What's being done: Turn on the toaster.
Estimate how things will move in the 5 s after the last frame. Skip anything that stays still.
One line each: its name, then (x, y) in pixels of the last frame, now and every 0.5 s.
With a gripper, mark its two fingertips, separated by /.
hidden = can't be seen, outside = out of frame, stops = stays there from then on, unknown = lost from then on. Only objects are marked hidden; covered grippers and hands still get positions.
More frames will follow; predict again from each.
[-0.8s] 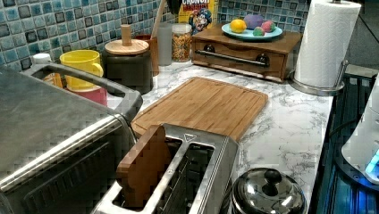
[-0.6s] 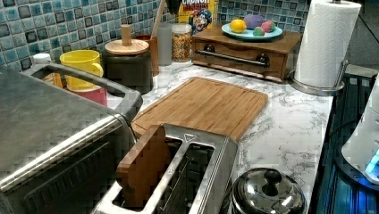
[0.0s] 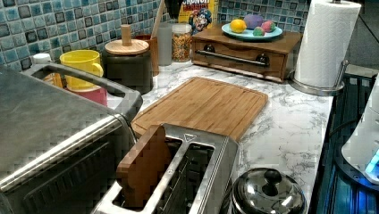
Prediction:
brown toy bread slice: (144, 168) (144, 168) (144, 168) (144, 168) (144, 168) (144, 168) (144, 168) (146, 173) (147, 174) stops
black robot gripper: (173, 15)/(176, 13) (172, 41)/(175, 39) (179, 66)/(181, 64) (189, 77)/(191, 75) (194, 86)/(196, 84) (198, 104)/(201, 103) (197, 118)/(200, 117) (202, 136)/(205, 134) (202, 141)/(205, 138) (201, 141)/(204, 139) (200, 142)/(203, 140)

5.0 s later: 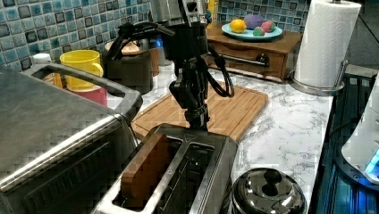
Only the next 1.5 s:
brown toy bread slice: (147, 177) (151, 184) (155, 192) (155, 192)
black robot gripper: (200, 142)/(203, 140) (198, 150)/(201, 147) (196, 157)/(199, 154) (196, 156)/(199, 154)

